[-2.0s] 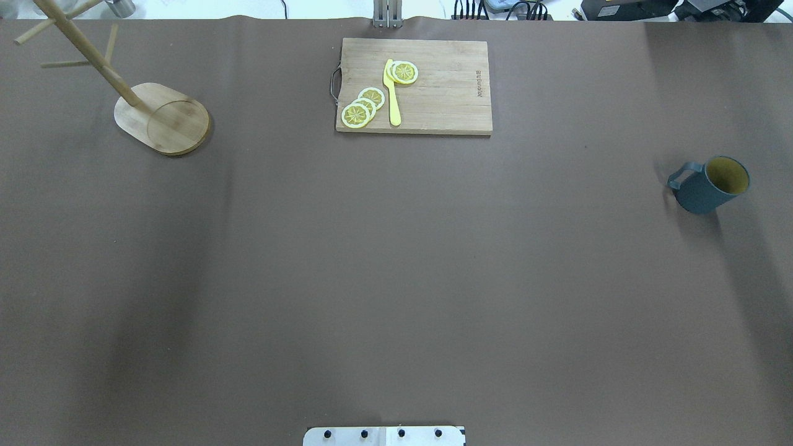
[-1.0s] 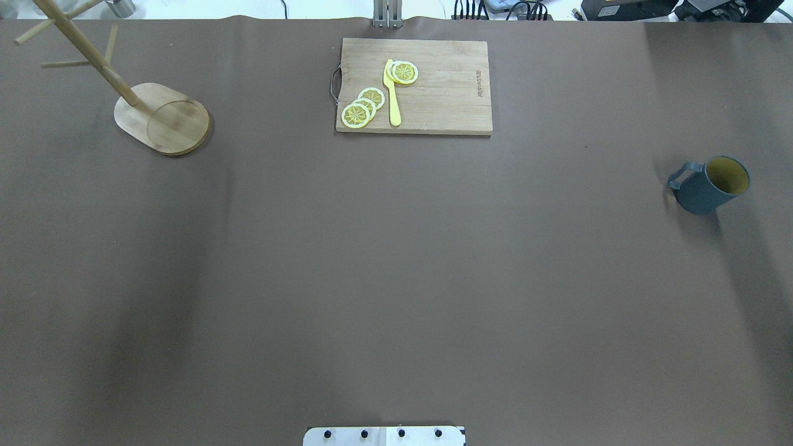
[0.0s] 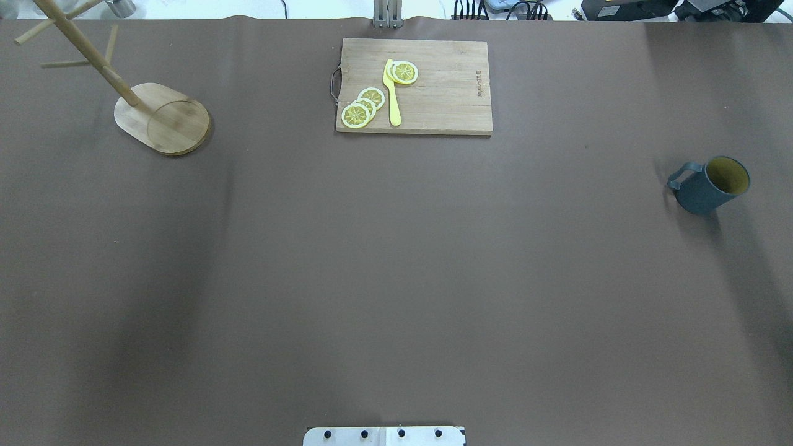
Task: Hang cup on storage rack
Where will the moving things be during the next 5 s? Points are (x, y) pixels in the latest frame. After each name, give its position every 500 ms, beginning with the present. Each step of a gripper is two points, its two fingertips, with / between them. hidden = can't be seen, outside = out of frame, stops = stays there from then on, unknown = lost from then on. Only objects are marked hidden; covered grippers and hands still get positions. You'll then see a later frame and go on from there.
blue cup with yellow interior: (711, 185) (711, 185) (711, 185) (711, 185) (711, 185) (680, 147) (648, 108) (490, 132) (382, 166) (375, 189) (373, 208)
robot's right gripper: outside outside (758, 160)/outside (736, 173)/(781, 182) (734, 184)/(760, 189) (731, 172)/(733, 172) (684, 111)/(686, 111) (515, 123)/(517, 123) (411, 158)/(413, 157) (394, 185)/(395, 184) (398, 196)/(400, 195)

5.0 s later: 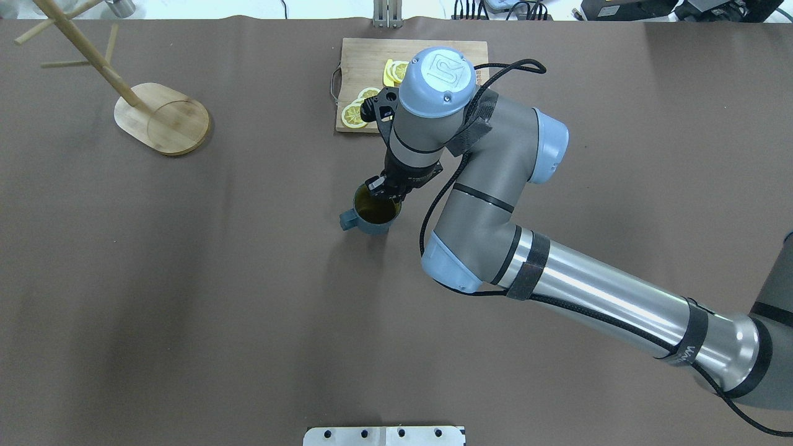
blue cup with yellow interior: (373, 208) (371, 211) (370, 212) (370, 212) (370, 212) (370, 212) (370, 212) (370, 212) (370, 212) (371, 207) (383, 176)
robot's left gripper: outside outside outside outside (106, 124)/(119, 163) (240, 174)/(246, 209) (315, 192)/(324, 231) (337, 202)/(347, 242) (341, 205)/(353, 235) (345, 221)/(349, 228) (365, 208)/(369, 215)
robot's right gripper: (398, 196)/(400, 196) (379, 213)/(401, 203) (366, 193)/(412, 177) (431, 127)/(479, 123) (505, 98)/(551, 98) (528, 101)/(573, 100) (531, 101)/(574, 99) (532, 100)/(575, 99) (531, 100)/(574, 99) (528, 102)/(571, 100) (525, 104)/(568, 102)

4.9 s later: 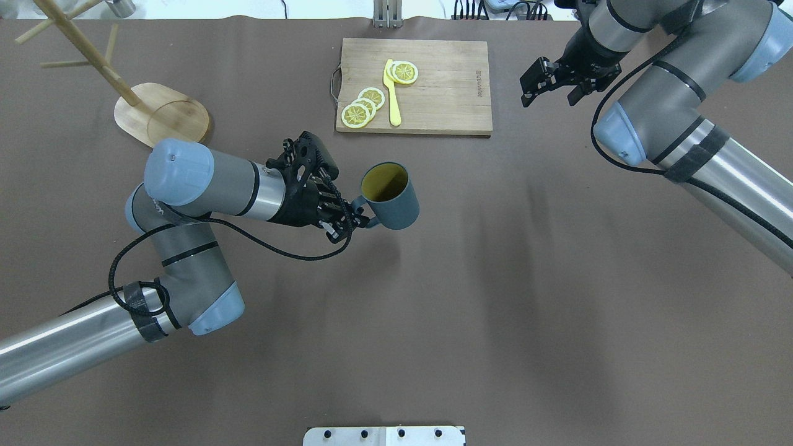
blue cup with yellow interior: (388, 196) (367, 110) (328, 35) (273, 5) (210, 9) (151, 12) (128, 9) (121, 3) (119, 0) hidden hidden
robot's left gripper: (361, 214)/(365, 221) (353, 151)/(359, 157) (322, 72)/(330, 72) (278, 29)/(282, 22) (224, 33)/(222, 23) (164, 42)/(157, 31) (124, 30)/(112, 19) (135, 17)/(124, 6) (136, 8)/outside outside outside
robot's right gripper: (526, 103)/(569, 101) (522, 105)/(564, 104) (517, 107)/(559, 105) (512, 104)/(555, 101) (509, 100)/(552, 98) (505, 99)/(549, 97) stops

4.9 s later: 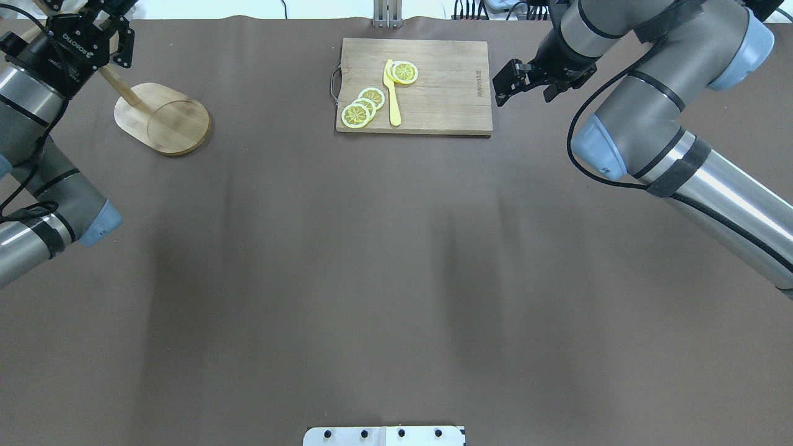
robot's left gripper: outside outside (122, 6)/outside (110, 20)/(99, 10) (111, 22)/(101, 12) (116, 29)/(94, 8) (122, 40)/outside (100, 51)/(44, 3) (36, 69)/outside outside outside
robot's right gripper: (500, 102)/(545, 98) (499, 104)/(543, 99) (497, 107)/(541, 102) (494, 110)/(538, 104) (494, 110)/(538, 105) (494, 110)/(538, 105) (494, 110)/(538, 104) (500, 110)/(544, 105) (564, 102)/(608, 102) (674, 110)/(721, 115) (752, 129)/outside

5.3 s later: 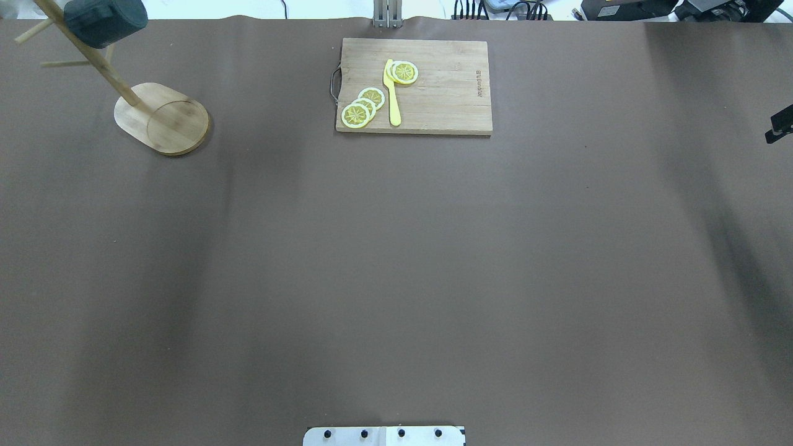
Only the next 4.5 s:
robot's right gripper: (773, 139)/outside outside outside outside outside outside outside stops

